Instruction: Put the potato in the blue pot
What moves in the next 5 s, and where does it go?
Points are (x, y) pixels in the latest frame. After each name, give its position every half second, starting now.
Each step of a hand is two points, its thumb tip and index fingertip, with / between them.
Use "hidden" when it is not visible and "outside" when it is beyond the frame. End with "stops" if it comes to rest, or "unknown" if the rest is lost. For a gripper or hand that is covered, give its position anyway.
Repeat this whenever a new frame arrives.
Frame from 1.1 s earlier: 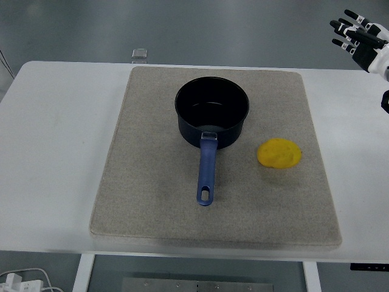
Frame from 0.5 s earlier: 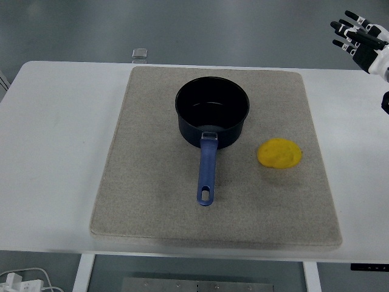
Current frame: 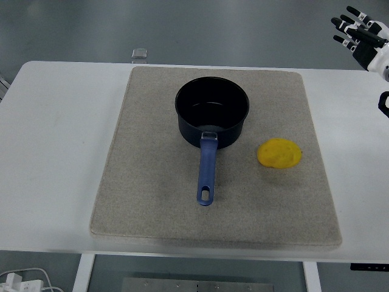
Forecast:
yellow potato: (279, 153) (279, 153) (279, 153) (279, 153) (279, 153) (279, 153) (279, 153) (279, 153) (279, 150) (280, 145) (289, 135)
five-fingered robot hand: (332, 20)/(348, 8) (336, 19)/(349, 2) (312, 50)/(321, 22) (309, 102)/(306, 62) (310, 152)/(299, 109) (296, 168)/(284, 127) (283, 170)/(272, 130) (277, 170)/(265, 134) (279, 165)/(267, 134) (280, 160)/(269, 130) (288, 150)/(277, 119)

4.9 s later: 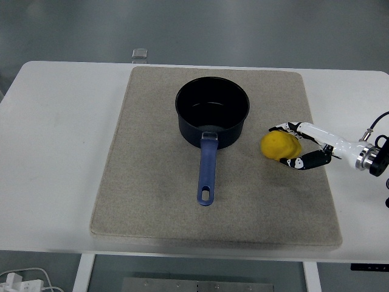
yellow potato: (281, 145) (317, 96) (313, 59) (252, 50) (205, 76) (201, 94) (207, 95) (203, 116) (209, 125) stops
five-fingered robot hand: (280, 161)/(269, 130) (315, 111)/(306, 79) (311, 75)/(302, 40) (252, 66)/(239, 32) (207, 91)/(192, 59) (204, 108)/(189, 78) (209, 108)/(195, 78) (216, 108)/(202, 71) (256, 83)/(253, 46) (303, 53)/(317, 32) (317, 50)/(332, 40)

